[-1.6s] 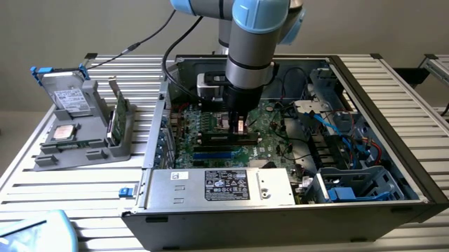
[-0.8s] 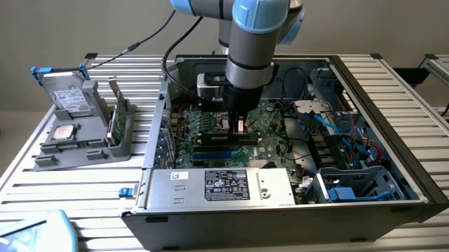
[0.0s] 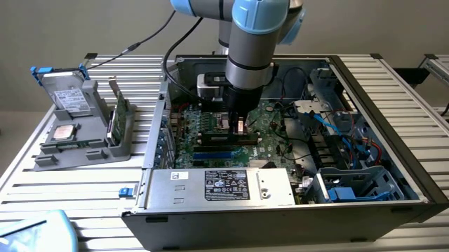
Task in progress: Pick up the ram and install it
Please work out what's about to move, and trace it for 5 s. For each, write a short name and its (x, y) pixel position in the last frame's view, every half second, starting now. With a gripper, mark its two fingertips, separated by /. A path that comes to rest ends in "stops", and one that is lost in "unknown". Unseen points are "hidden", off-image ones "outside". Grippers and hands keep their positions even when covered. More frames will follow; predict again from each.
gripper: (232, 138)/(232, 139) (232, 138)/(232, 139) (232, 138)/(232, 139) (232, 137)/(232, 140) (232, 134)/(232, 142) (230, 131)/(231, 142) stops

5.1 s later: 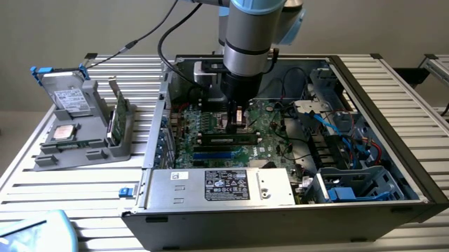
gripper: (231, 130)/(231, 131) (231, 130)/(231, 131) (233, 130)/(233, 131) (241, 130)/(241, 131) (244, 130)/(244, 131) (244, 131)/(244, 131) (244, 133)/(244, 133) (244, 135)/(244, 135) stops

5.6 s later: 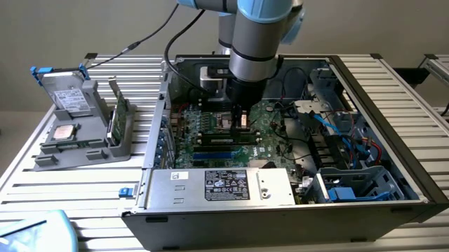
gripper: (234, 134)/(234, 134) (229, 133)/(229, 134) (225, 133)/(225, 134) (224, 135)/(224, 135) (224, 135)/(224, 136) (224, 136)/(224, 136) (224, 132)/(224, 133) (226, 129)/(226, 129) (233, 126)/(233, 127) stops

